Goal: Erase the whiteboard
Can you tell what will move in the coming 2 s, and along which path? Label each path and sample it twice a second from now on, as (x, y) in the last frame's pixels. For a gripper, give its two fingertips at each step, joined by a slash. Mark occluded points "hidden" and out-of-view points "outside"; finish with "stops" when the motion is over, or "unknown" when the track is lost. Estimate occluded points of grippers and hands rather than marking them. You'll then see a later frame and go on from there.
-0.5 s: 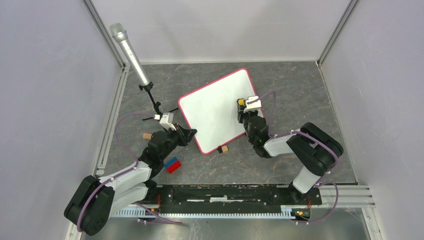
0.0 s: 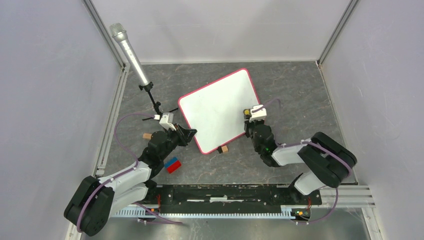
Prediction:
yellow bone-shaped eraser: (247, 117) (258, 132) (260, 141) (263, 149) (264, 153)
robot's left gripper: (194, 130)/(195, 130) (193, 130)/(195, 130) (185, 130)/(195, 131) (156, 126)/(168, 127) (130, 117)/(141, 128)
robot's right gripper: (245, 114)/(249, 114) (254, 130)/(258, 129) (258, 153)/(270, 150) (260, 132)/(280, 127) (302, 108)/(328, 102)

